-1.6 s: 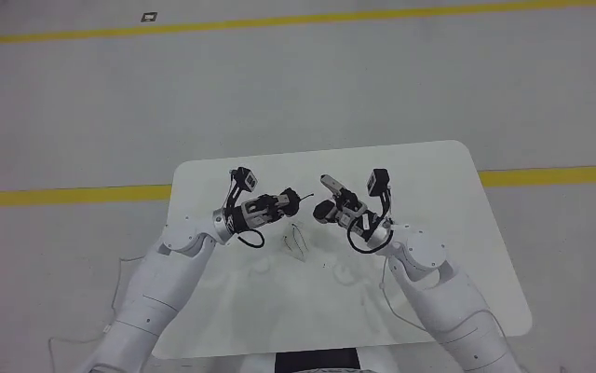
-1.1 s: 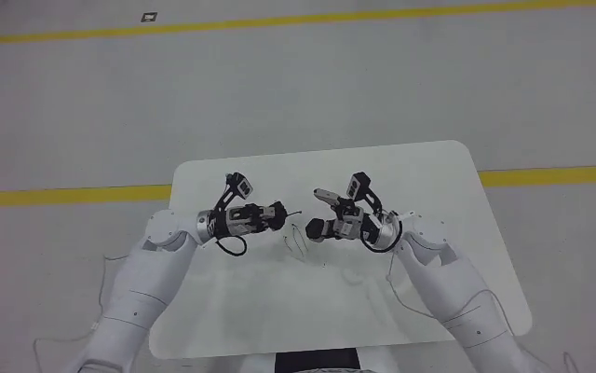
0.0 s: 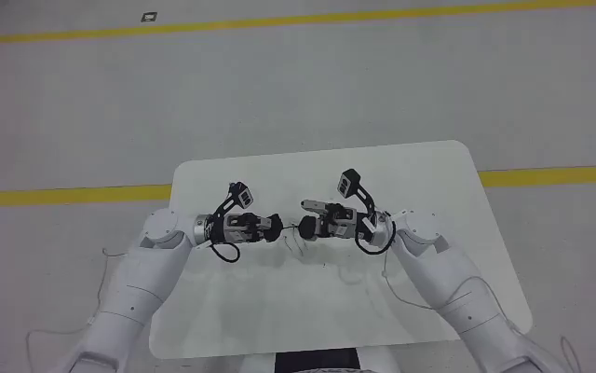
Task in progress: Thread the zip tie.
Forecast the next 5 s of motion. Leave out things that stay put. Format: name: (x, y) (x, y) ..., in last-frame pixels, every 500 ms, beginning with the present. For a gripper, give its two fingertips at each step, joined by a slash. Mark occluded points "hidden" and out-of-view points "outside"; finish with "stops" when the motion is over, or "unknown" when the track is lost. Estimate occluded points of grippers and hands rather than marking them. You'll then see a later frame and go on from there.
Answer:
robot's left gripper: (280, 221)/(280, 220) (280, 221)/(280, 220) (280, 221)/(280, 220) (280, 221)/(280, 220) (280, 221)/(280, 220) (280, 221)/(280, 220) (281, 233)/(274, 206) (280, 234)/(272, 204) (282, 234)/(273, 202) (288, 228)/(284, 212) (287, 226)/(286, 220)
robot's right gripper: (304, 197)/(298, 225) (298, 211)/(297, 223) (296, 219)/(296, 225) (292, 222)/(292, 224) (291, 222)/(291, 224) (293, 224)/(293, 224) (298, 214)/(298, 214) (294, 216)/(294, 216) (290, 216)/(289, 216) (287, 221)/(287, 222) (291, 225)/(291, 226)

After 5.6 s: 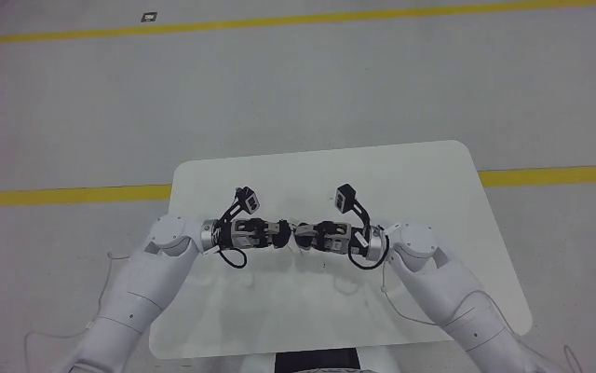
black zip tie: (275, 232) (273, 232) (272, 232) (270, 233) (268, 233) (254, 218) (239, 202) (224, 186) (222, 184) stops
robot's left gripper: (288, 227)/(287, 225) (287, 227)/(287, 226) (287, 227)/(287, 227) (287, 227)/(287, 226) (284, 226)/(284, 225) (279, 216)/(279, 216) (246, 187)/(246, 186) (240, 172)/(240, 171) (236, 166)/(235, 166) stops
robot's right gripper: (291, 227)/(291, 228) (290, 229)/(290, 229) (288, 231)/(288, 231) (288, 229)/(288, 231) (311, 202)/(307, 234) (312, 200)/(308, 234) (312, 200)/(308, 234) (312, 200)/(308, 234) (312, 200)/(308, 234) (284, 238)/(322, 240) (272, 238)/(313, 233)

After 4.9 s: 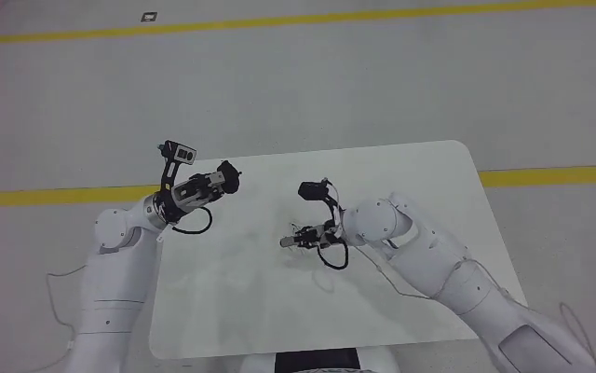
robot's right gripper: (276, 239)/(316, 235) (267, 234)/(309, 225) (267, 234)/(309, 225) (267, 234)/(309, 225) (265, 235)/(308, 226) (259, 243)/(302, 226) (258, 242)/(301, 225) (267, 239)/(306, 221) (283, 237)/(295, 231) (287, 237)/(294, 234) (291, 237)/(295, 236)

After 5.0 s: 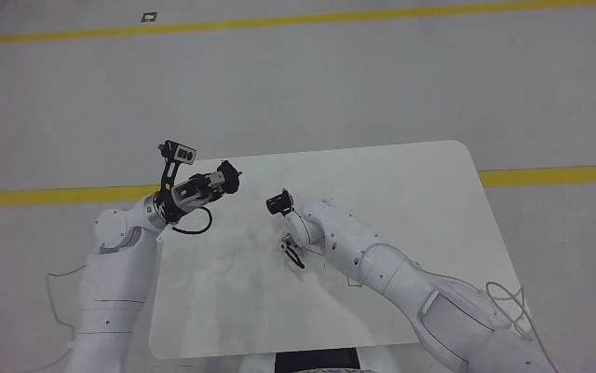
black zip tie: (221, 182) (221, 182) (221, 182) (221, 182) (221, 182) (221, 182) (222, 181) (228, 181) (237, 181) (246, 180) (252, 180)
black zip tie: (297, 242) (296, 242) (296, 243) (294, 237) (291, 225) (288, 214) (293, 193) (293, 162) (288, 148) (285, 148) (283, 151)
robot's left gripper: (236, 166)/(235, 166) (236, 166)/(235, 166) (236, 166)/(235, 166) (236, 166)/(235, 166) (236, 166)/(235, 166) (236, 166)/(235, 166) (236, 166)/(235, 166) (244, 165)/(244, 165) (250, 166)/(249, 166) (261, 165)/(261, 165) (265, 162)/(264, 162)
robot's right gripper: (291, 237)/(295, 236) (290, 236)/(294, 234) (291, 238)/(294, 236) (292, 237)/(293, 237) (288, 226)/(288, 226) (288, 203)/(288, 203) (286, 204)/(286, 204) (293, 148)/(294, 148) (285, 144)/(285, 144) (282, 137)/(283, 137) (284, 145)/(284, 145)

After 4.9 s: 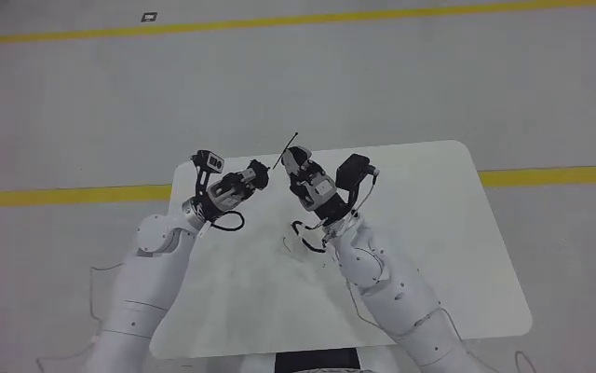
black zip tie: (284, 150) (278, 152) (268, 162) (269, 165) (270, 166) (269, 167) (271, 169) (271, 167) (265, 172) (270, 169) (272, 169)
robot's right gripper: (284, 145)/(284, 145) (278, 146)/(279, 146) (267, 155)/(267, 154) (270, 153)/(270, 153) (269, 157)/(269, 156) (268, 158)/(268, 158) (270, 159)/(270, 159) (270, 158)/(270, 158) (264, 163)/(265, 163) (269, 160)/(270, 159) (272, 159)/(272, 158)

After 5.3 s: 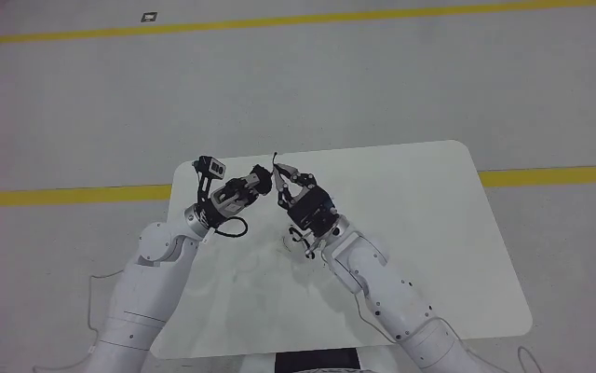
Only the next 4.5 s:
black zip tie: (255, 185) (256, 184) (255, 184) (256, 186) (256, 186) (256, 186) (256, 187) (249, 184) (239, 180) (227, 174)
black zip tie: (273, 169) (272, 172) (273, 168) (273, 171) (273, 171) (273, 173) (273, 175) (265, 171) (256, 165) (243, 158)
robot's left gripper: (268, 168)/(267, 167) (268, 167)/(268, 167) (268, 167)/(268, 167) (268, 169)/(268, 169) (269, 169)/(268, 169) (268, 170)/(268, 170) (269, 172)/(269, 171) (258, 165)/(258, 164) (253, 162)/(252, 162) (238, 154)/(237, 153)
robot's right gripper: (272, 160)/(273, 159) (270, 163)/(271, 163) (260, 172)/(286, 150) (249, 184)/(303, 139) (261, 161)/(281, 145) (271, 154)/(271, 154) (270, 159)/(271, 158) (267, 163)/(283, 150) (261, 180)/(317, 136) (260, 187)/(306, 141)

